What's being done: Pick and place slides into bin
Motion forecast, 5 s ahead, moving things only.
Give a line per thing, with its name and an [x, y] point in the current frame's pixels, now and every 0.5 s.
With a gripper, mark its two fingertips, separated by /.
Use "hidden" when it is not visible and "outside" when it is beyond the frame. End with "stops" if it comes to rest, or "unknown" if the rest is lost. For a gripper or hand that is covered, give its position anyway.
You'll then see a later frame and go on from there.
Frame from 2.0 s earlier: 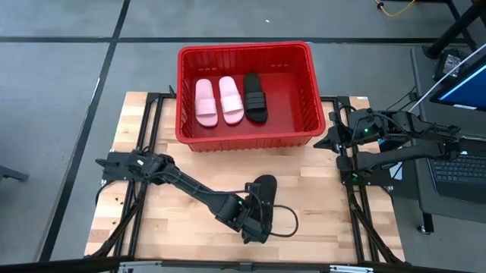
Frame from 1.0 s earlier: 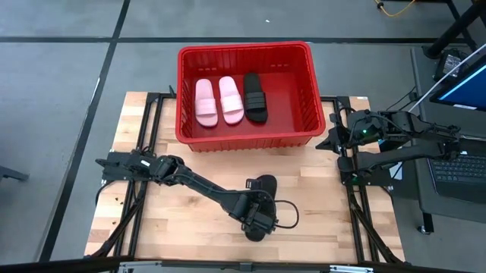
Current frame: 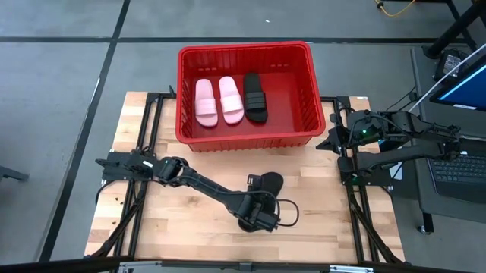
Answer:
black slide sandal: [260, 202] [261, 201] [262, 201] [263, 206] [263, 200] [255, 184] [247, 169] [235, 159] [223, 149] [217, 142] [215, 136]
robot's left gripper: [260, 192]/[259, 196] [261, 187]/[261, 192] [261, 186]/[261, 189] [264, 188]/[264, 189] [266, 183]/[266, 184] [264, 168]/[264, 169] [254, 152]/[254, 153] [240, 136]/[240, 136] [230, 133]/[230, 133] [228, 130]/[228, 130] [225, 122]/[225, 122]
robot's right gripper: [317, 149]/[317, 149] [317, 149]/[317, 149] [317, 149]/[317, 149] [317, 149]/[317, 149] [318, 158]/[318, 158] [316, 160]/[315, 159] [306, 157]/[304, 154] [290, 152]/[286, 145] [280, 146]/[277, 139] [263, 145]/[260, 139] [259, 142]/[255, 136]

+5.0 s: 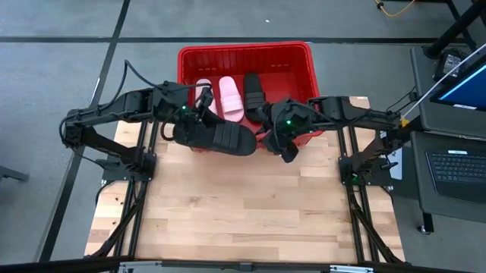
black slide sandal: [215, 136] [215, 135] [214, 136] [213, 136] [215, 133] [229, 121] [245, 111] [260, 102] [275, 93] [279, 92] [279, 95]
robot's left gripper: [225, 122]/[225, 122] [225, 120]/[225, 121] [225, 124]/[225, 124] [225, 123]/[225, 123] [227, 117]/[226, 120] [220, 107]/[218, 112] [209, 101]/[208, 104] [208, 100]/[208, 100] [208, 99]/[208, 99] [205, 103]/[205, 103] [204, 103]/[204, 103]
robot's right gripper: [259, 142]/[255, 136] [258, 148]/[252, 139] [255, 149]/[250, 141] [252, 146]/[250, 144] [252, 145]/[251, 144] [258, 140]/[258, 139] [265, 121]/[264, 119] [281, 99]/[281, 98] [283, 98]/[283, 97] [285, 101]/[285, 100] [283, 103]/[283, 102]

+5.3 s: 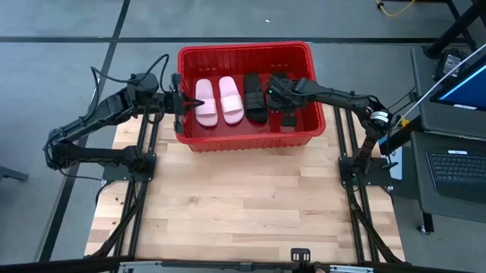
robot's left gripper: [205, 102]/[205, 102] [205, 101]/[205, 101] [205, 101]/[205, 101] [205, 104]/[205, 104] [205, 104]/[205, 104] [205, 104]/[205, 104] [206, 104]/[206, 104] [200, 90]/[200, 90] [197, 101]/[197, 101] [193, 114]/[193, 114] [186, 125]/[186, 125]
robot's right gripper: [286, 106]/[286, 105] [285, 107]/[285, 106] [283, 110]/[283, 109] [282, 112]/[282, 111] [282, 116]/[282, 113] [281, 113]/[282, 109] [282, 107]/[283, 103] [277, 87]/[277, 87] [256, 95]/[256, 95] [257, 124]/[257, 124] [280, 149]/[280, 149]

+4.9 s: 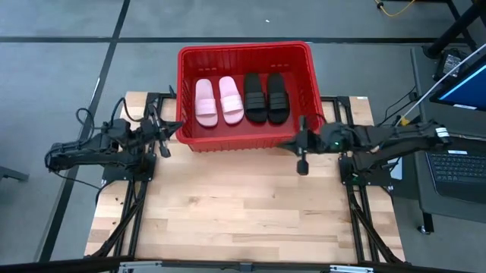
robot's left gripper: [185, 122]/[185, 122] [187, 131]/[187, 131] [188, 135]/[188, 135] [189, 138]/[189, 138] stops
robot's right gripper: [276, 145]/[276, 145] [289, 157]/[289, 157] [304, 154]/[304, 154] [312, 155]/[312, 155] [314, 153]/[314, 153] [307, 155]/[307, 155] [308, 155]/[308, 154] [307, 161]/[307, 160] [304, 157]/[304, 156] stops

